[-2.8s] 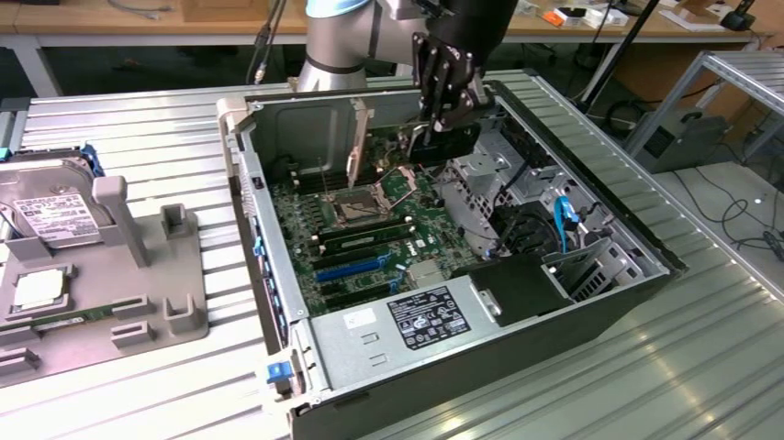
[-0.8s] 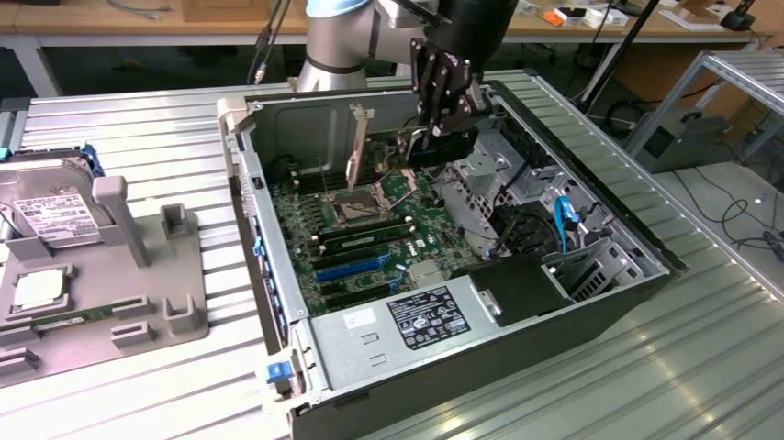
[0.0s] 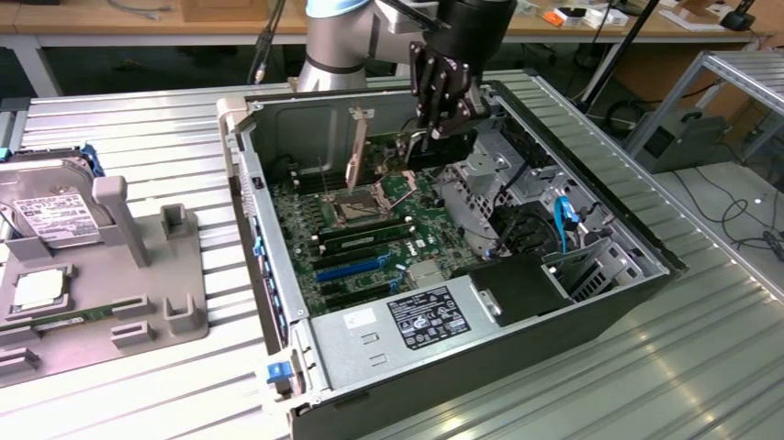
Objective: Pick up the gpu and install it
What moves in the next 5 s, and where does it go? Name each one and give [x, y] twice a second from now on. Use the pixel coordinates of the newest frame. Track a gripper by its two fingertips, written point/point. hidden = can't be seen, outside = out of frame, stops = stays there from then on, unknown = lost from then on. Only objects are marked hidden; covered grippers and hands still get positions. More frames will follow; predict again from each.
graphics card: [412, 152] [411, 153] [410, 154] [410, 156] [409, 158] [409, 160] [408, 162] [408, 163] stops
gripper: [422, 136]/[428, 145] [421, 138]/[428, 147] [421, 139]/[427, 149] [420, 141]/[426, 151] [419, 143]/[426, 152] [419, 145]/[425, 154] [418, 146]/[424, 156] [417, 149]/[423, 158] [416, 151]/[423, 161] stops

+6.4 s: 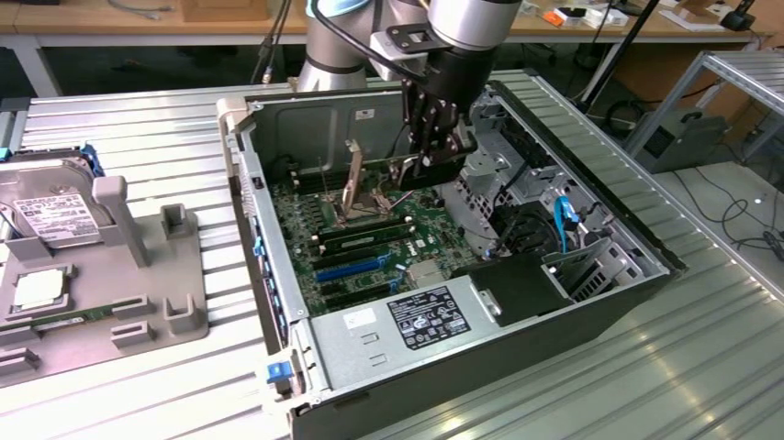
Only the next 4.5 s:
graphics card: [404, 174] [403, 175] [403, 177] [402, 180] [401, 181] [401, 183] [401, 184] [396, 187] [391, 191] [388, 193]
gripper: [414, 161]/[420, 170] [413, 163]/[419, 172] [413, 165]/[419, 174] [412, 167]/[418, 176] [412, 168]/[418, 178] [412, 170]/[418, 180] [411, 172]/[417, 182] [402, 175]/[408, 185] [398, 177]/[404, 187] [397, 180]/[403, 190]

